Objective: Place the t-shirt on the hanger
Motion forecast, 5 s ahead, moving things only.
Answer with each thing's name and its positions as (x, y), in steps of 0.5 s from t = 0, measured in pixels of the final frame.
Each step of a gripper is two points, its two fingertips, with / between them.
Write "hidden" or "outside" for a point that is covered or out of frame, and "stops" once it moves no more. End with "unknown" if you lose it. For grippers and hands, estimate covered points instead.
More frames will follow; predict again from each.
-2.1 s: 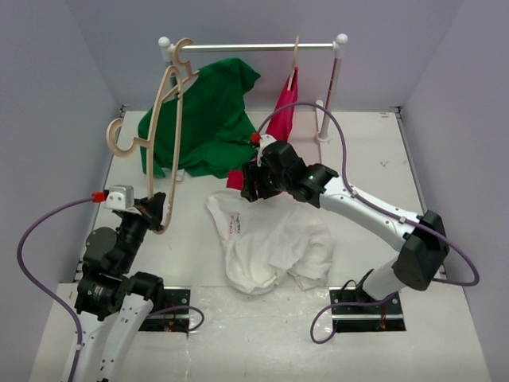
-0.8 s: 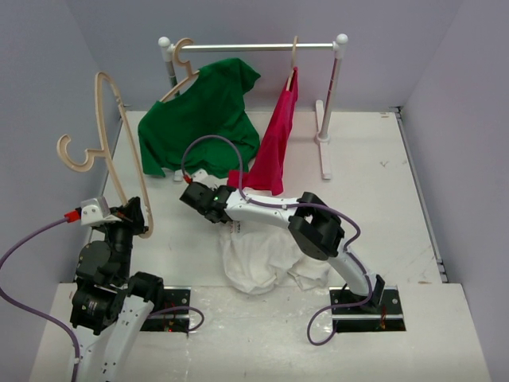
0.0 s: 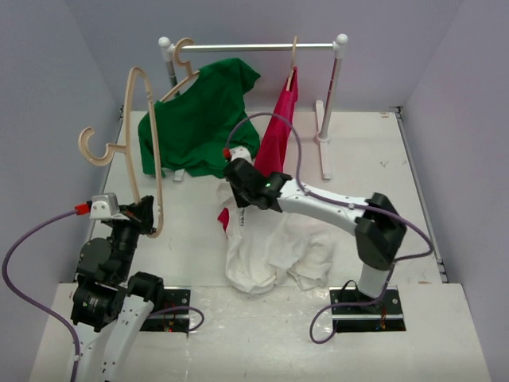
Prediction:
beige plastic hanger: (135, 152) (185, 180) (217, 204) (213, 216) (211, 217) (209, 213) (207, 202) (217, 194) (243, 186) (275, 176) (281, 175)
white t-shirt: (274, 240) (276, 235) (278, 232) (277, 231) (277, 230) (275, 227) (273, 220) (261, 203) (275, 204) (291, 206) (296, 208)
red t-shirt: (270, 147) (268, 151) (266, 153) (266, 153) (266, 153) (267, 153) (268, 155) (267, 158) stops
robot's left gripper: (150, 196)/(151, 196) (196, 212)/(196, 212) (200, 241)/(200, 241) (197, 249)/(197, 249) (195, 255)/(196, 255) (194, 245)/(195, 245) (195, 237)/(195, 237) (197, 236)/(197, 236) (217, 227)/(217, 227) (242, 220)/(242, 220) (242, 210)/(242, 210)
robot's right gripper: (241, 196)/(241, 196) (274, 171)/(274, 171) (283, 167)/(283, 167) (281, 164)/(281, 164) (275, 158)/(275, 158) (251, 175)/(251, 175) (217, 169)/(217, 169) (210, 198)/(210, 197) (265, 197)/(266, 197) (264, 186)/(264, 186) (302, 185)/(315, 175)

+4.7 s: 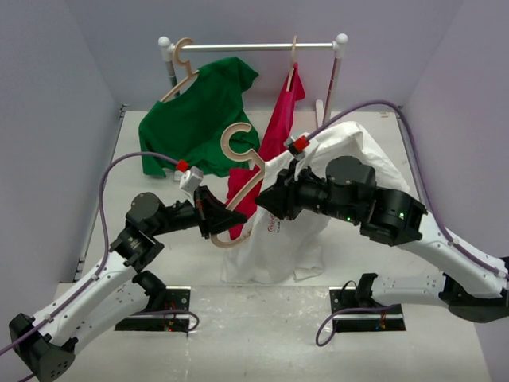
beige plastic hanger: (278, 171) (284, 178) (284, 207) (283, 216) (300, 210) (311, 205) (303, 202) (304, 202) (299, 201) (298, 191) (296, 190)
white t-shirt: (298, 204) (295, 212) (295, 231) (297, 242) (302, 242) (306, 243) (303, 243) (302, 241) (289, 233) (279, 223) (275, 215)
robot's left gripper: (246, 217)/(246, 217) (245, 214)/(245, 214) (241, 233)/(241, 234) (232, 236)/(232, 236) (186, 172)/(208, 191) (248, 212)/(258, 219) (280, 216)/(290, 223) (273, 206)/(273, 206) (230, 175)/(230, 175) (217, 157)/(217, 157) (208, 141)/(208, 141)
robot's right gripper: (257, 197)/(260, 194) (319, 182)/(340, 164) (292, 204)/(299, 176) (280, 214)/(280, 213) (307, 212)/(307, 211) (321, 203)/(321, 201) (311, 202)/(311, 201) (313, 203)/(313, 202) (311, 205)/(311, 204) (310, 194)/(310, 193) (308, 196)/(308, 195)

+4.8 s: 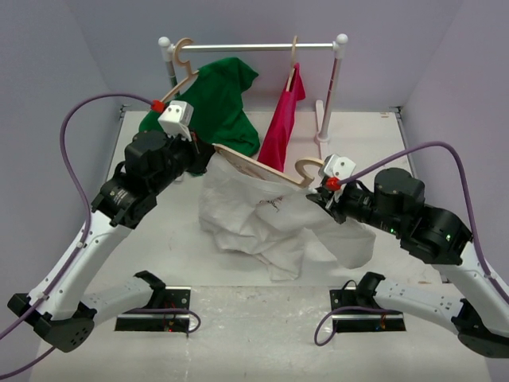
beige plastic hanger: (297, 188) (292, 196) (273, 197) (266, 206) (263, 214) (264, 211) (267, 205) (265, 196) (255, 190) (247, 180) (235, 167)
white t-shirt: (276, 216) (274, 215) (254, 216) (253, 228) (257, 238) (260, 238) (262, 234) (260, 227) (246, 225) (236, 220) (231, 211)
robot's left gripper: (211, 145)/(211, 145) (217, 140)/(217, 140) (217, 137)/(217, 137) (198, 125)/(207, 165) (263, 155)/(260, 169) (256, 135)/(260, 157) (258, 150)/(257, 175) (264, 162)/(264, 162) (248, 154)/(248, 154) (240, 147)/(240, 147) (228, 129)/(228, 130)
robot's right gripper: (310, 193)/(310, 192) (305, 201)/(305, 200) (274, 201)/(275, 199) (275, 202)/(275, 201) (270, 211)/(270, 210) (276, 207)/(276, 206) (279, 204)/(280, 203) (274, 200)/(275, 197) (316, 199)/(332, 178) (324, 191)/(337, 180) (341, 178)/(341, 178)

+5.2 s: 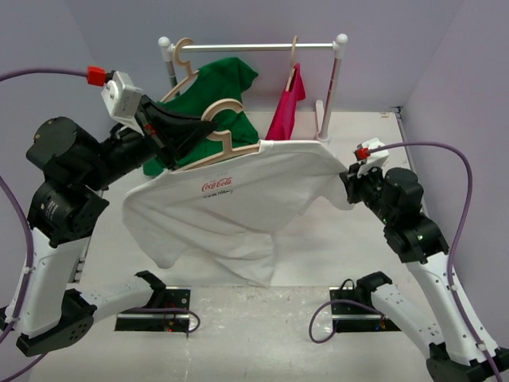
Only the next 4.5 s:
beige plastic hanger: (228, 161) (185, 127) (115, 111) (199, 101) (222, 76) (239, 80) (242, 85) stops
white t-shirt: (227, 206) (211, 181) (139, 199) (195, 186) (209, 165) (217, 162) stops
robot's left gripper: (214, 120)/(214, 120) (138, 77)/(138, 77) (84, 56)/(84, 57) (219, 64)/(219, 64) (225, 20)/(225, 20) (236, 41)/(236, 41) (240, 53)/(241, 53) (208, 87)/(239, 86) (131, 155)/(165, 152) (128, 198)/(161, 191)
robot's right gripper: (342, 173)/(342, 173) (329, 164)/(360, 152) (342, 158)/(376, 145) (328, 166)/(358, 155) (327, 172)/(356, 161) (323, 178)/(351, 166) (321, 177)/(349, 165) (323, 171)/(351, 164) (340, 186)/(369, 180) (359, 190)/(391, 195)

